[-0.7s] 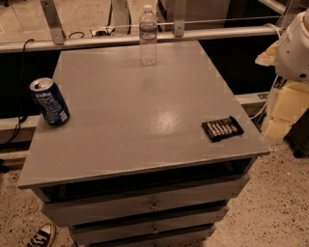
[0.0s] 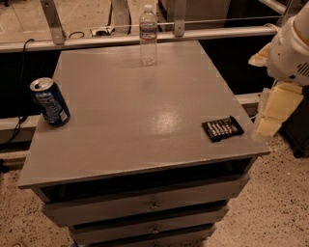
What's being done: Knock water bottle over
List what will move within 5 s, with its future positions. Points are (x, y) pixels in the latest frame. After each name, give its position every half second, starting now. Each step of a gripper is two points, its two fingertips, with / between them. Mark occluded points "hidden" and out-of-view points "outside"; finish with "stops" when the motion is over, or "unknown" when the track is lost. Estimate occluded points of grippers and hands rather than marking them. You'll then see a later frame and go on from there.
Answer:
robot gripper with yellow fingers: (259, 138)/(250, 62) (233, 118)/(232, 51) (208, 99)/(213, 40) (186, 80)/(198, 30) (174, 67)/(190, 27) (162, 57)/(179, 28) (150, 53)/(166, 28) (141, 50)/(156, 27) (134, 48)/(149, 26) (133, 44)/(143, 28) (139, 39)/(145, 27)

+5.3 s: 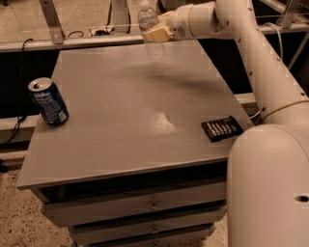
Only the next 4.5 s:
clear plastic water bottle: (152, 32) (160, 46) (167, 60) (170, 70) (167, 82) (164, 90) (164, 91) (165, 94) (168, 99) (171, 106)
robot gripper with yellow fingers: (144, 37)/(148, 25) (153, 50)/(155, 37) (161, 64)/(161, 51) (163, 76)/(162, 62) (161, 89)/(158, 74) (161, 100)/(154, 80) (166, 105)/(152, 77) (172, 107)/(153, 74) (179, 104)/(159, 69) (195, 95)/(178, 55)

